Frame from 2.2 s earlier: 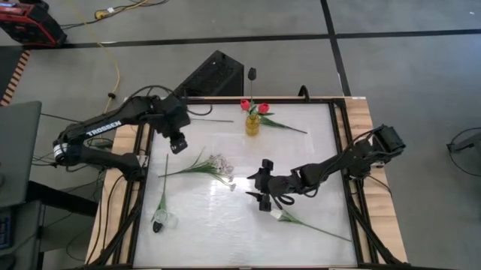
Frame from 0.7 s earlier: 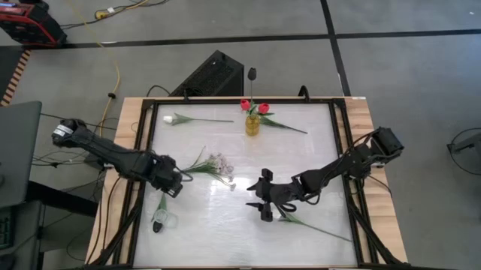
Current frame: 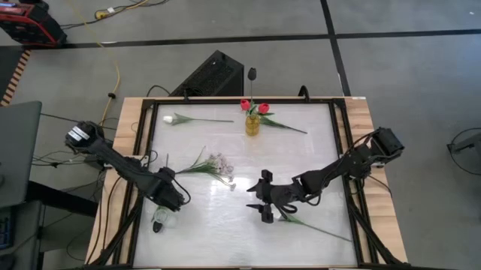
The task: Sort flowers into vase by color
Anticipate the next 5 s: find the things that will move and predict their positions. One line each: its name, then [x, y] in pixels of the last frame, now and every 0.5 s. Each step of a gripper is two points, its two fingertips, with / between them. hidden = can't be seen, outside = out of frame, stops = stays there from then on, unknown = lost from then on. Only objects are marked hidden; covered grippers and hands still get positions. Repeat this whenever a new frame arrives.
black tulip: [162, 197] [162, 197] [163, 195] [168, 192] [189, 183] [181, 166] [185, 164] [184, 176] [192, 170] [197, 177] [200, 181]
white daisy bunch: [204, 169] [204, 169] [205, 169] [207, 168] [223, 167] [215, 161] [222, 165] [228, 180] [242, 177] stops
robot's left gripper: [161, 189]/[166, 193] [161, 191]/[166, 195] [162, 193]/[167, 196] [170, 193]/[170, 193] [193, 184]/[193, 184] [180, 167]/[180, 167] [185, 164]/[185, 164] [182, 177]/[182, 177] [187, 168]/[187, 168] [199, 173]/[199, 173] [199, 181]/[199, 181]

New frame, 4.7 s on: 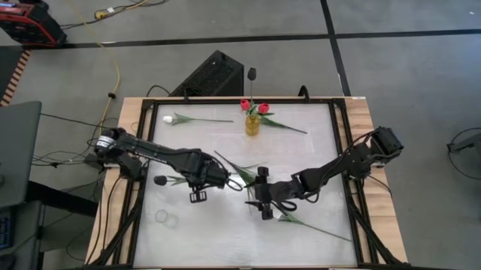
black tulip: [199, 180] [200, 181] [203, 183] [205, 184] [208, 186] [213, 188] [209, 207] [202, 195] [200, 178] [202, 169] [204, 160]
robot's left gripper: [198, 178]/[198, 178] [199, 183]/[199, 183] [202, 186]/[202, 186] [204, 186]/[204, 186] [204, 185]/[204, 185] [205, 179]/[204, 187] [210, 151]/[211, 162] [213, 157]/[212, 168] [219, 168]/[214, 182] [214, 168]/[211, 179] [215, 167]/[215, 167]
robot's right gripper: [245, 202]/[244, 187] [240, 197]/[239, 182] [235, 192]/[235, 178] [237, 189]/[238, 176] [238, 183]/[238, 182] [244, 187]/[244, 187] [244, 203]/[243, 202] [242, 198]/[242, 198] [239, 181]/[239, 181] [238, 178]/[238, 177] [237, 177]/[237, 175]

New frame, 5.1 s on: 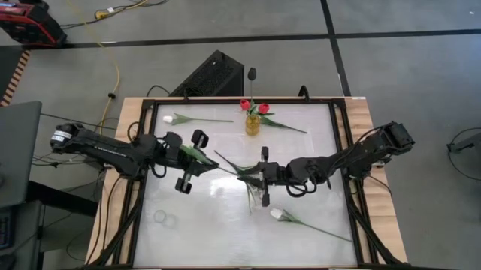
black tulip: [204, 158] [223, 159] [233, 167] [232, 165] [241, 161] [266, 135] [280, 102] [275, 91] [270, 83] [265, 86] [265, 94]
robot's left gripper: [217, 165]/[217, 165] [231, 166]/[231, 166] [240, 171]/[240, 171] [240, 170]/[240, 170] [239, 173]/[239, 177] [228, 170]/[228, 178] stops
robot's right gripper: [237, 179]/[237, 174] [241, 184]/[241, 171] [237, 186]/[237, 172] [236, 179]/[236, 171] [237, 176]/[237, 176] [267, 142]/[267, 142] [277, 100]/[278, 100] [264, 93]/[264, 93] [263, 94]/[263, 94] [258, 98]/[258, 98] [256, 102]/[257, 99]

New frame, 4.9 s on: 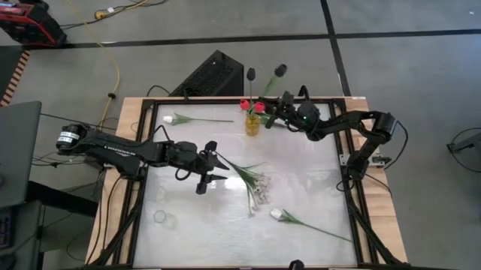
black tulip: [266, 92] [261, 100] stops
white daisy bunch: [246, 179] [246, 179] [246, 179] [246, 179] [246, 179] [246, 179] [246, 179] [249, 175] [252, 171] [237, 177] [194, 197]
robot's left gripper: [230, 169]/[228, 177] [229, 170]/[228, 178] [229, 171]/[228, 178] [224, 172]/[223, 179] [219, 169]/[219, 176] [224, 172]/[223, 180] [232, 163]/[230, 170] [235, 161]/[234, 168] [230, 166]/[230, 166] [217, 167]/[217, 167] [177, 188]/[177, 188]
robot's right gripper: [257, 100]/[258, 98] [251, 109]/[253, 106] [262, 113]/[264, 110] [275, 149]/[277, 143] [288, 204]/[287, 198] [299, 219]/[300, 213] [292, 224]/[292, 218] [291, 225]/[291, 219] [285, 218]/[285, 212] [283, 215]/[283, 209] [276, 212]/[276, 205]

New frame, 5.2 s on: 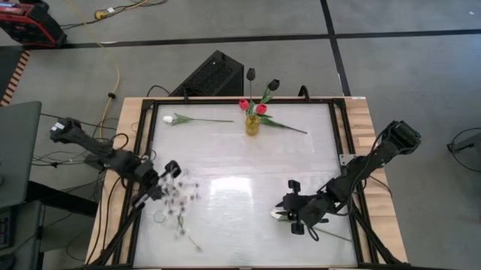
white daisy bunch: [177, 205] [167, 218] [166, 228] [165, 228] [174, 223] [176, 221] [175, 215] [170, 206] [167, 203] stops
robot's left gripper: [172, 199]/[172, 199] [158, 219]/[158, 219] [162, 217]/[162, 217] [163, 217]/[163, 217] [165, 215]/[165, 215] [166, 214]/[166, 214] [167, 213]/[166, 215] [170, 212]/[164, 219] [173, 208]/[167, 214] [165, 204]/[161, 210] [164, 204]/[159, 211]
robot's right gripper: [276, 212]/[276, 206] [274, 213]/[274, 207] [274, 213]/[274, 207] [263, 221]/[262, 215] [206, 228]/[206, 228] [179, 225]/[179, 224] [170, 223]/[170, 223] stops

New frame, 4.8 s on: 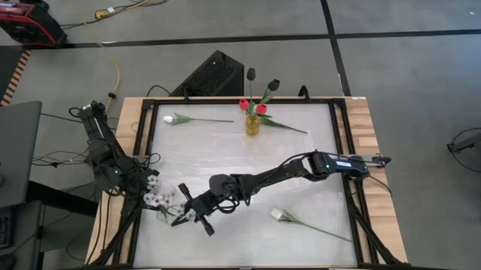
white daisy bunch: [275, 124] [275, 124] [275, 124] [275, 124] [275, 124] [275, 124] [275, 124] [286, 123] [309, 137] [264, 176] [208, 164]
robot's left gripper: [164, 204]/[160, 210] [162, 205]/[157, 213] [160, 203]/[155, 212] [162, 165]/[159, 176] [172, 132]/[177, 144] [192, 121]/[196, 133] [191, 120]/[194, 131] [189, 125]/[192, 136] [192, 136]/[193, 147] [198, 144]/[197, 156] [202, 158]/[196, 171]
robot's right gripper: [172, 224]/[171, 223] [176, 219]/[175, 219] [221, 214]/[221, 214] [262, 194]/[262, 193] [282, 186]/[282, 186] [288, 143]/[289, 140] [287, 133]/[290, 125] [303, 132]/[304, 131] [321, 150]/[321, 150] [287, 187]/[287, 187] [227, 178]/[227, 177]

